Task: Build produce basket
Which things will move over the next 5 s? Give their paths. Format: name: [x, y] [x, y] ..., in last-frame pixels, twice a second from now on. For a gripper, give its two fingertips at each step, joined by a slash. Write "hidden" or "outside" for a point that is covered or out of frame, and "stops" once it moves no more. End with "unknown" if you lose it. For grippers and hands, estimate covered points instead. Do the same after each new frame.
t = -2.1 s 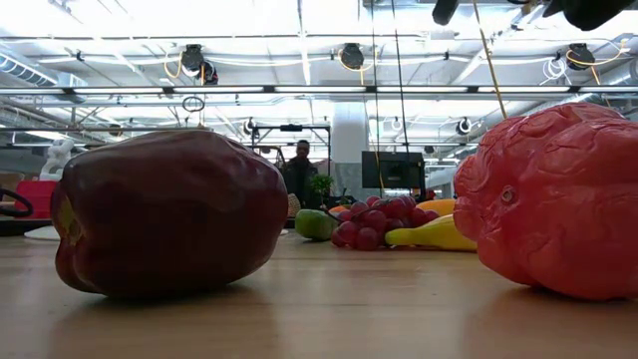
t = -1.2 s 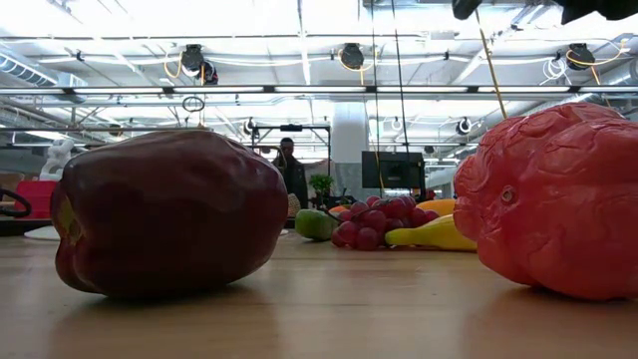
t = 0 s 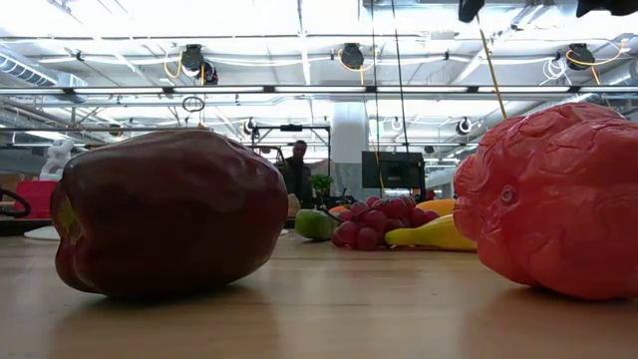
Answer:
robot's right gripper: outside outside outside outside outside outside outside outside outside outside outside/[395, 17]

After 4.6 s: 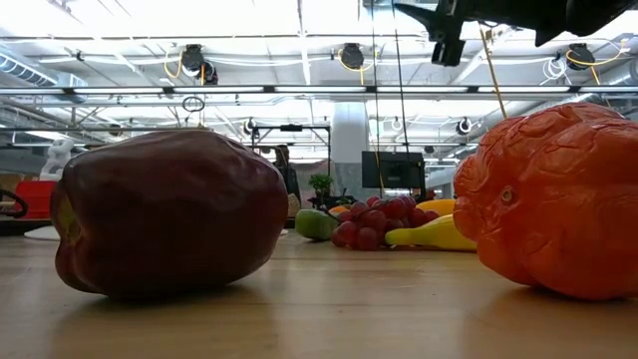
robot's left gripper: outside [237, 17]/outside [220, 68]/[249, 50] [204, 132]/[235, 131] [198, 145]/[233, 146] [195, 118]/[227, 111] [225, 49]/[242, 29] outside outside outside [154, 84]/[127, 58]
robot's right gripper: outside/[396, 4] outside/[395, 19] outside/[393, 35] outside/[393, 34] outside/[393, 34] outside/[393, 35] [396, 1]/[395, 41] outside/[399, 31] outside/[408, 13] [447, 8]/[451, 30] outside/[474, 24]

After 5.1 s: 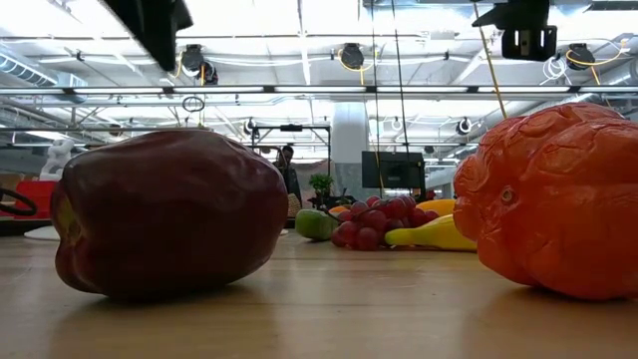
dark red apple: [170, 213] [170, 213] [170, 213] [178, 214] [239, 101] hidden hidden hidden hidden hidden hidden
robot's left gripper: [166, 74]/[131, 34] [195, 8]/outside [140, 157]/[154, 20] [159, 261]/[211, 214] [219, 188]/[269, 118] outside outside outside outside outside outside
robot's right gripper: outside/[476, 22] outside/[483, 18] outside outside outside outside outside outside/[478, 7] outside/[454, 13] outside/[443, 1] outside/[438, 10]

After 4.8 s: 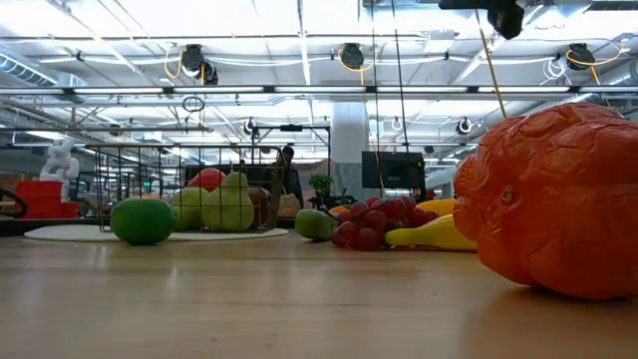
dark red apple: hidden hidden hidden hidden hidden [170, 121] [161, 143] [150, 172] [139, 200] [137, 205] [137, 205]
robot's left gripper: outside outside outside [237, 38]/[259, 15] [186, 98]/[207, 86] [157, 125]/[176, 121] [141, 109]/[167, 104] [190, 55]/[210, 39] outside outside outside
robot's right gripper: outside/[441, 5] outside/[438, 12] outside/[438, 11] outside/[439, 14] [436, 4]/[438, 18] outside/[442, 16] outside/[453, 8] outside/[486, 15] outside/[500, 16] outside/[450, 10] outside/[424, 26]

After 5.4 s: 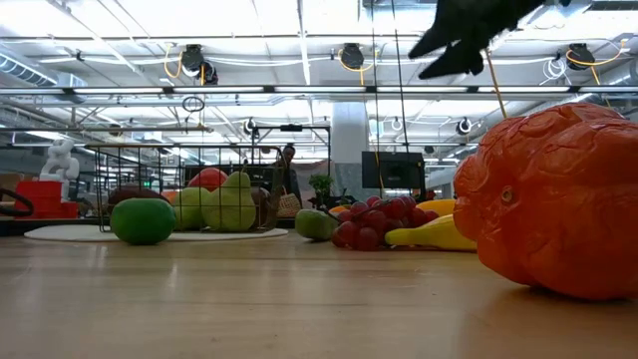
orange-yellow mango: [446, 216] [446, 216] [446, 216] [446, 216] [445, 216] [435, 198] [420, 135] [423, 76] hidden hidden hidden
robot's right gripper: [410, 55]/[420, 74] [426, 139]/[429, 143] [450, 190]/[453, 190] [445, 211]/[452, 210] [438, 226]/[447, 226] [433, 212]/[440, 215] [413, 119]/[415, 140] [421, 28]/[416, 56] outside/[403, 0] outside outside

